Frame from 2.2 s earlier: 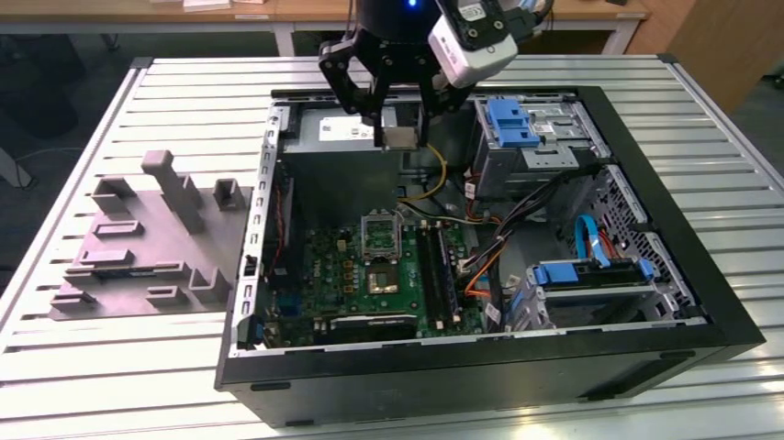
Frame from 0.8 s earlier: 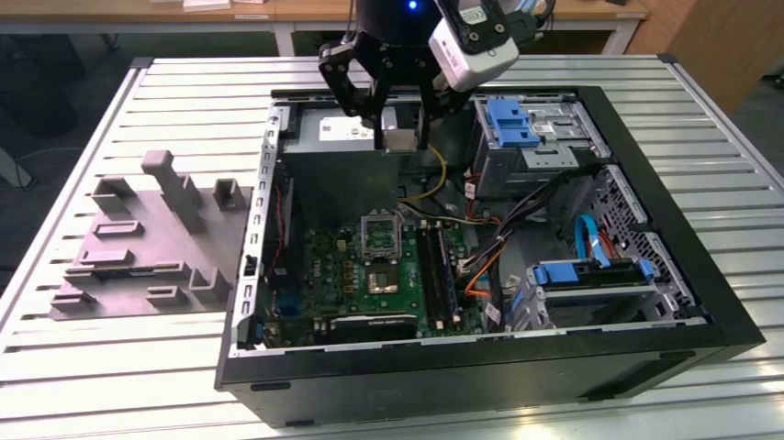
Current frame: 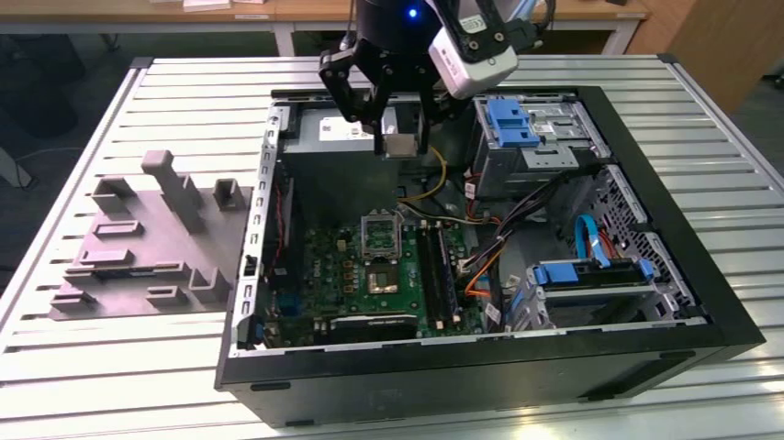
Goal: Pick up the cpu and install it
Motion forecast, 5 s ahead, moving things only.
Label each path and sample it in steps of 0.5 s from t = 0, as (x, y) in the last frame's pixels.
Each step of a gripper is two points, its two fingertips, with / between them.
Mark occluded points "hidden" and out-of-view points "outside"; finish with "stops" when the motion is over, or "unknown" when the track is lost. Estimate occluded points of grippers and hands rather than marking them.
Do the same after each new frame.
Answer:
square silver CPU: (401, 145) (400, 149) (400, 152) (400, 156) (399, 159) (399, 166) (399, 172) (399, 176) stops
gripper: (421, 151)/(384, 152) (421, 155)/(383, 157) (421, 156)/(383, 157) (421, 158)/(383, 160) (420, 164)/(383, 166) (419, 171)/(383, 173) (419, 177)/(383, 179) (419, 182)/(383, 184) stops

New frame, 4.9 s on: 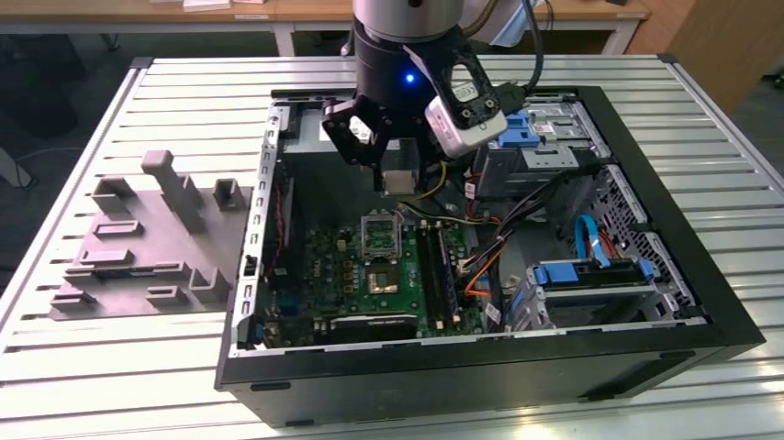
gripper: (419, 186)/(384, 188) (419, 188)/(384, 190) (419, 190)/(384, 191) (419, 191)/(384, 193) (418, 193)/(384, 195) (418, 196)/(384, 198) (418, 200)/(384, 202) stops

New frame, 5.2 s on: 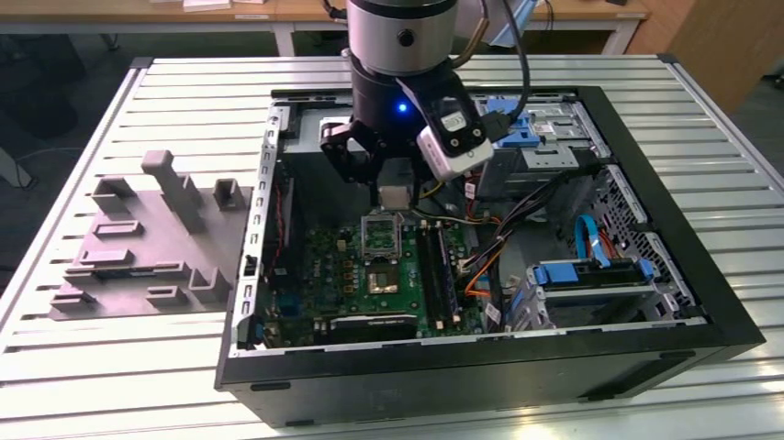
square silver CPU: (393, 197) (393, 199) (393, 200) (393, 204) (393, 207) (393, 212) (393, 217) (393, 220) (392, 222) stops
gripper: (414, 202)/(380, 204) (414, 204)/(380, 205) (414, 205)/(380, 207) (414, 208)/(380, 210) (414, 212)/(380, 214) (413, 218)/(380, 220) (413, 222)/(380, 224) (412, 226)/(380, 228) stops

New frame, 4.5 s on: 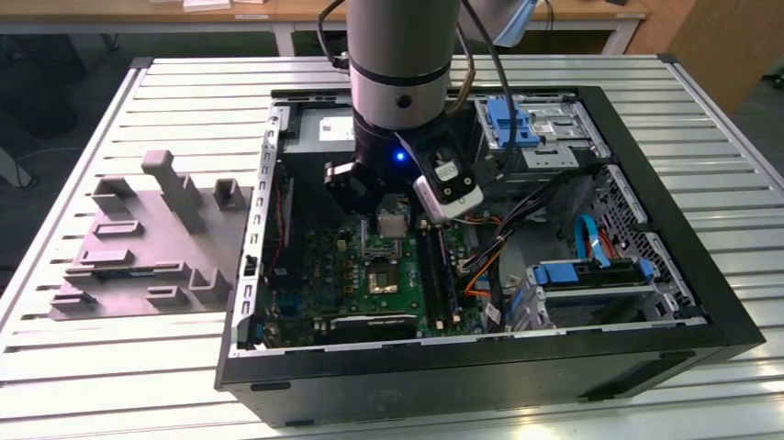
square silver CPU: (392, 225) (392, 226) (392, 228) (392, 229) (391, 231) (390, 233) (389, 236) (388, 241) (387, 247) (387, 254) (386, 258)
gripper: (412, 230)/(380, 232) (412, 230)/(380, 232) (412, 232)/(380, 234) (412, 234)/(380, 236) (411, 236)/(379, 238) (410, 238)/(378, 240) (409, 241)/(378, 243) (408, 246)/(377, 247) (407, 252)/(377, 254) (407, 257)/(376, 259) (406, 262)/(376, 264)

